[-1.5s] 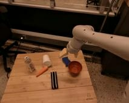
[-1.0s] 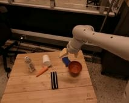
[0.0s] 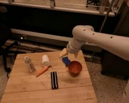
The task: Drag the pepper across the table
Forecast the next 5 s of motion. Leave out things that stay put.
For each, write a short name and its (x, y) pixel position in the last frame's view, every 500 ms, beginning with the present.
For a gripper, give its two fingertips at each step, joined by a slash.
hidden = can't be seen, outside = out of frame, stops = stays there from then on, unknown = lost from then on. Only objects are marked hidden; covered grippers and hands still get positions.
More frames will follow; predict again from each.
orange pepper: (43, 71) (43, 71) (43, 71) (43, 71) (43, 71) (43, 71) (43, 71) (43, 71) (43, 72) (48, 71) (51, 71)
white paper cup: (46, 61) (46, 61) (46, 61) (46, 61) (47, 61) (47, 61) (46, 61) hidden hidden hidden (42, 61)
robot's right gripper: (73, 58)/(59, 59) (73, 58)/(59, 59) (65, 59)/(51, 63) (58, 62)/(44, 67) (52, 65)/(39, 68) (52, 66)/(38, 69) (52, 68)/(39, 70) (49, 69)/(40, 70) (45, 70)/(43, 70) (46, 69)/(44, 69) (50, 67)/(49, 68)

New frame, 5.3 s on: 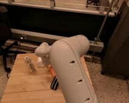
orange pepper: (52, 71) (50, 74) (47, 77) (44, 79) (41, 81) (39, 82) (37, 83) (34, 83) (31, 84) (29, 85) (25, 86)
white paper cup: (41, 62) hidden hidden (48, 60) hidden (45, 61) hidden hidden hidden hidden hidden
robot's right gripper: (50, 69)/(49, 69) (47, 71)/(45, 72) (43, 74)/(42, 75) (40, 76)/(39, 77) (37, 78)/(36, 80) (35, 80)/(34, 81) (32, 80)/(31, 81) (29, 81)/(28, 83) (26, 82)/(25, 84) (23, 83)/(22, 85) (19, 85)/(18, 86)

